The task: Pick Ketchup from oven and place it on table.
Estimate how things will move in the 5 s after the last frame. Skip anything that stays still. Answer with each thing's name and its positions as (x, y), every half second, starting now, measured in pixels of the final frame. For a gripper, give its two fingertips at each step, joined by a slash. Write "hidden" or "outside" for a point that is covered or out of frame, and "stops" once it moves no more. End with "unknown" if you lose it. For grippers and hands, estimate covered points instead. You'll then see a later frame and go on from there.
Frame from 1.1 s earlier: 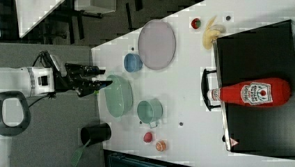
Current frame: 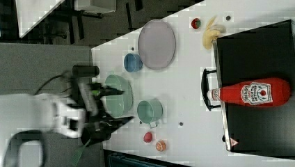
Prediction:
red ketchup bottle: (253, 93) (253, 93) (253, 93) (249, 92) (215, 85) (181, 79) (150, 73) (151, 75) (159, 80) (175, 89) (179, 91)
black robot gripper: (124, 92)/(135, 117) (165, 84)/(172, 113) (206, 76)/(210, 108) (238, 69)/(240, 104) (205, 67)/(212, 98) (172, 65)/(183, 93) (141, 63)/(157, 87) (147, 69)/(160, 85) (157, 76)/(167, 87) (171, 82)/(178, 95) (150, 79)/(159, 96)

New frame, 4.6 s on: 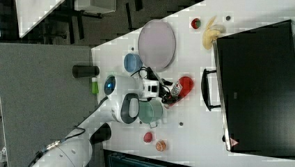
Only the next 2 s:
black robot gripper: (175, 84)/(182, 98) (141, 78)/(150, 96) (106, 71)/(118, 93) (89, 75)/(100, 95) (83, 79)/(93, 97)

